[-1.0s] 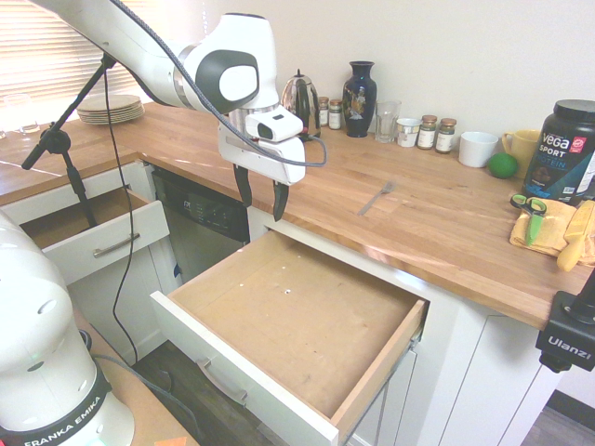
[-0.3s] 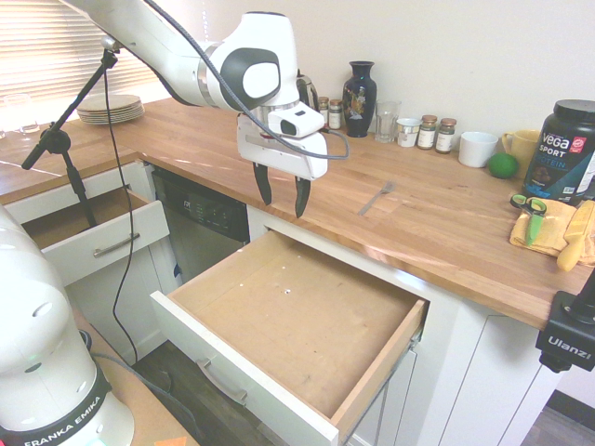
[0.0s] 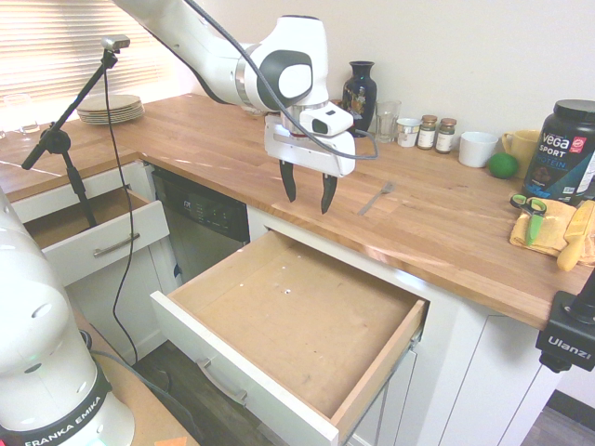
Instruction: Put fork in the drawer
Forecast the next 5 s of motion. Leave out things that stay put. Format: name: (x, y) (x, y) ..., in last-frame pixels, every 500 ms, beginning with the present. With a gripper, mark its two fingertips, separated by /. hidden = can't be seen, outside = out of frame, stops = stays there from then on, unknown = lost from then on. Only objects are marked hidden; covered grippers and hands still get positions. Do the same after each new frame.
silver metal fork: (376, 198) (376, 198) (376, 198) (376, 198) (376, 198) (375, 198) (375, 197) (374, 196) (368, 189) (362, 185) (355, 174)
gripper: (327, 209)/(298, 198) (360, 198)/(332, 188) (384, 197)/(356, 188) (393, 196)/(366, 187) (395, 196)/(369, 187) (388, 194)/(371, 189) (382, 194)/(375, 192) (379, 193)/(379, 193) (374, 181)/(374, 181) (365, 179)/(365, 179) (360, 169)/(360, 169)

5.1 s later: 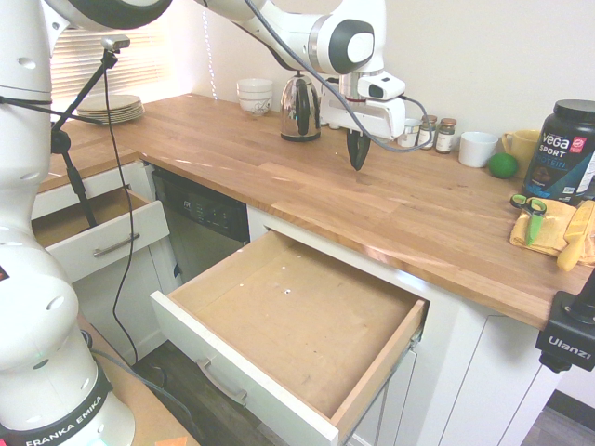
silver metal fork: (353, 172) (337, 174) (319, 179) (294, 195) (277, 216) (272, 231) (266, 254) (266, 282) (268, 309) (275, 318) (284, 321)
gripper: (358, 166)/(358, 166) (344, 168)/(344, 168) (329, 173)/(329, 173) (302, 192)/(302, 192) (288, 210)/(288, 210) (281, 227)/(281, 227) (275, 248)/(275, 248) (275, 277)/(275, 277) (275, 305)/(275, 305) (277, 316)/(277, 316) (290, 317)/(290, 317)

